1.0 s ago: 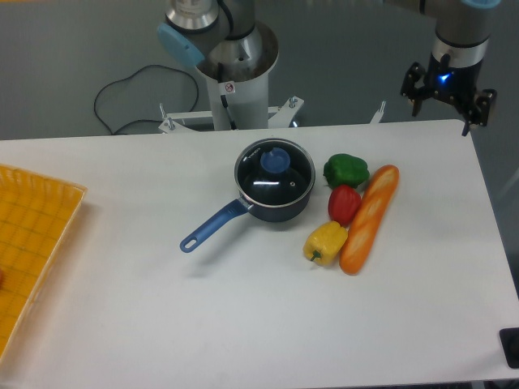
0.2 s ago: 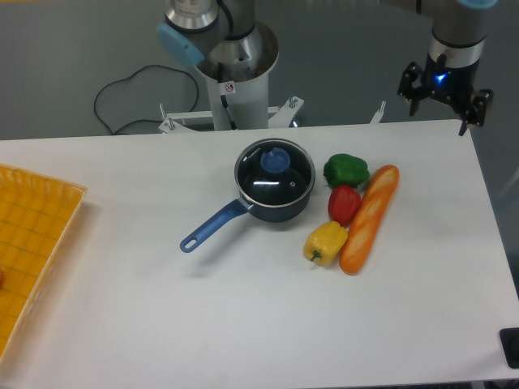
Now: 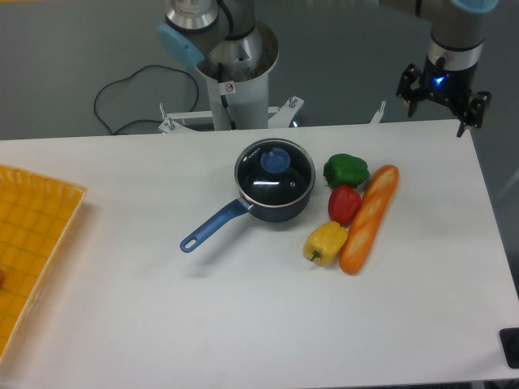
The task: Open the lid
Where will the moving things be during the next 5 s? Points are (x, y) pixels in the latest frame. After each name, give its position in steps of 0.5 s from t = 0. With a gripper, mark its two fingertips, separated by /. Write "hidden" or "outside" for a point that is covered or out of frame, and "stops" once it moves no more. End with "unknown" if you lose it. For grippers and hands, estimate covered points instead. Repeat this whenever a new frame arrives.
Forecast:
gripper: (458, 133)/(413, 115) (457, 132)/(412, 114) (429, 130)/(384, 114) (381, 127)/(339, 110) (331, 123)/(291, 106) (303, 121)/(265, 104) (305, 126)/(267, 108) (316, 121)/(277, 104) (319, 123)/(279, 107) (317, 128)/(278, 111) (311, 138)/(273, 120)

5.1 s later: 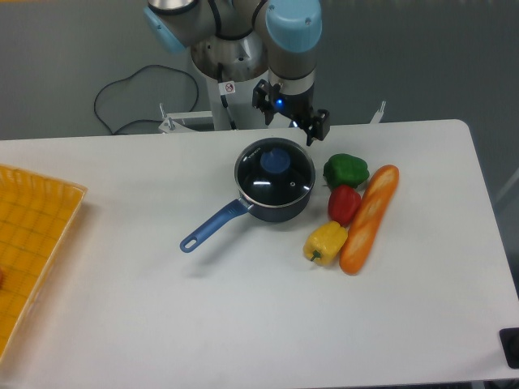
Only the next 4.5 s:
gripper: (308, 142)/(271, 123) (303, 152)/(266, 133) (301, 166)/(265, 147) (297, 171)/(262, 152) (295, 170)/(260, 151) (294, 172)/(259, 152) (291, 171)/(263, 155) (287, 170)/(266, 158) (286, 169)/(268, 159) (291, 170)/(275, 161)

